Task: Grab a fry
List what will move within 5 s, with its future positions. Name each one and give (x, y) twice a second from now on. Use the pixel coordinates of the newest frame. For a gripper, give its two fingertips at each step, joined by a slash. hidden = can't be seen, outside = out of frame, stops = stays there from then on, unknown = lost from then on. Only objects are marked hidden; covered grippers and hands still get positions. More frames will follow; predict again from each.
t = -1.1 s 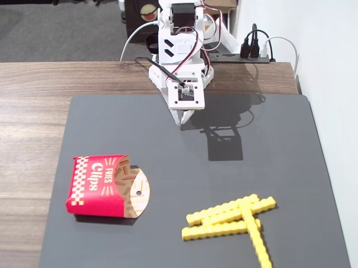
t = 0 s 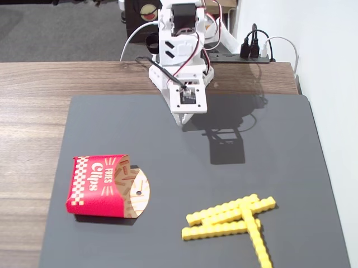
yellow crinkle fry: (256, 237) (256, 237) (256, 237) (256, 237) (256, 237) (256, 237) (253, 237) (247, 238) (233, 220) (213, 182) (193, 141)
gripper: (180, 123)/(180, 123) (192, 120)/(192, 120) (202, 139)/(203, 139) (226, 168)/(228, 168) (231, 196)/(263, 192) (231, 213)/(260, 209) (231, 217)/(248, 215) (234, 217)/(238, 216) (227, 193)/(232, 193) (200, 144)/(205, 144) (180, 114)/(185, 114)

